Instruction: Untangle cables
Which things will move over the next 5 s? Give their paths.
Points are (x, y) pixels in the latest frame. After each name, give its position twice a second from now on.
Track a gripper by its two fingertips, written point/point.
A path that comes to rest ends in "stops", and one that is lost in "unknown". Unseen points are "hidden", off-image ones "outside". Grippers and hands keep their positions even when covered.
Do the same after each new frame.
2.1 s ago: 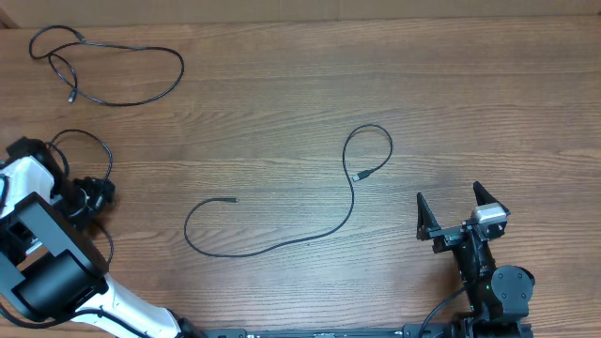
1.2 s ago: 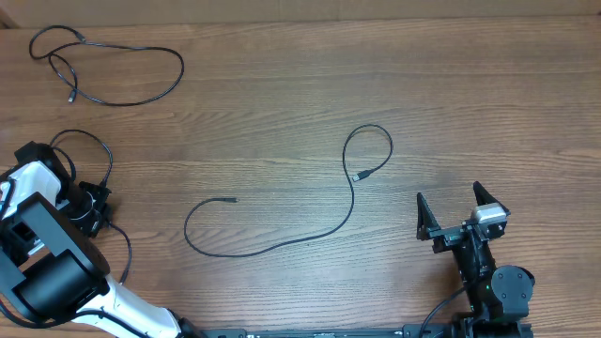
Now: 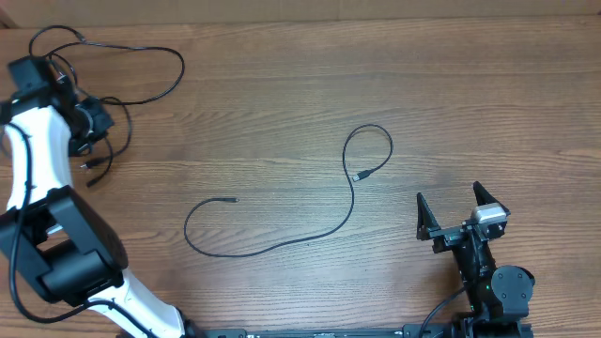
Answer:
short black USB cable: (100, 137) (91, 139) (82, 141) (75, 143) (74, 145) (74, 145) (74, 145) (74, 145) (74, 145) (72, 150) (70, 157)
robot's left gripper: (104, 130)/(104, 130) (106, 138)/(107, 137) (106, 138)/(118, 131) (115, 152)/(144, 134) (112, 144)/(143, 130) (124, 126)/(155, 117) (126, 129)/(147, 123) (127, 128)/(149, 121) (131, 135)/(154, 129) (137, 137)/(140, 136) (135, 140)/(135, 140)

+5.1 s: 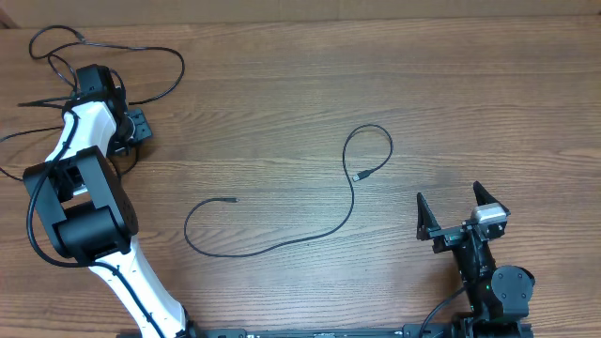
robot's left gripper: (135, 140)/(135, 140) (125, 147)/(136, 142) (122, 136)/(154, 118) (201, 113)/(227, 95) (266, 149)/(306, 150) (298, 165)/(338, 177) (301, 178)/(341, 194) (307, 189)/(344, 211) stops

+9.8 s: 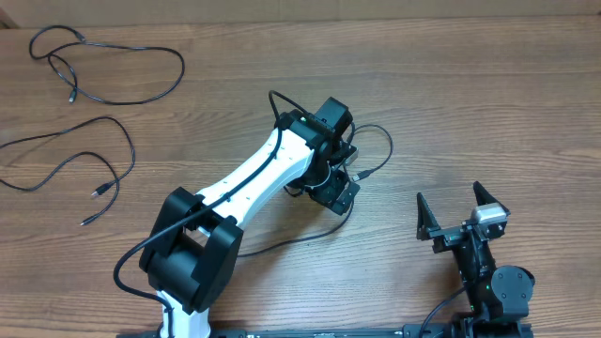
robot's left gripper: (308, 189)/(345, 209) (312, 192)/(350, 210) (309, 190)/(347, 209) (308, 190)/(345, 209) (308, 190)/(345, 209) (308, 190)/(345, 209) (308, 190)/(345, 209) (308, 190)/(346, 208) (306, 188)/(344, 207) (300, 208)/(337, 226) (303, 216)/(338, 239)

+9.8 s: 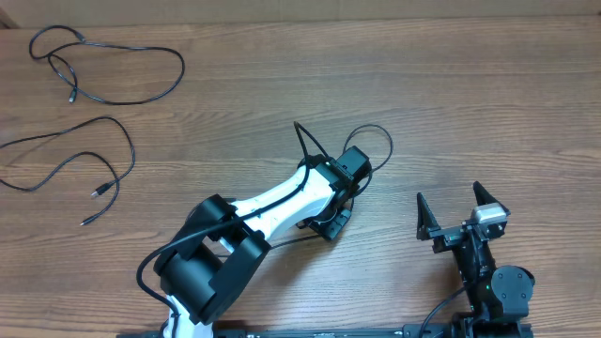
black cable with silver plug: (299, 200) (299, 200) (299, 200) (299, 200) (299, 200) (299, 200) (299, 201) (296, 200) (291, 199) (286, 198) (279, 192)
robot's left gripper: (310, 219)/(329, 232) (308, 218)/(331, 234) (311, 219)/(343, 247) (313, 220)/(343, 250) (316, 219)/(339, 243) (322, 222)/(333, 234) (327, 228)/(327, 228) (323, 234)/(323, 234) (333, 221)/(333, 221) (329, 189)/(330, 189) (305, 166)/(305, 166)

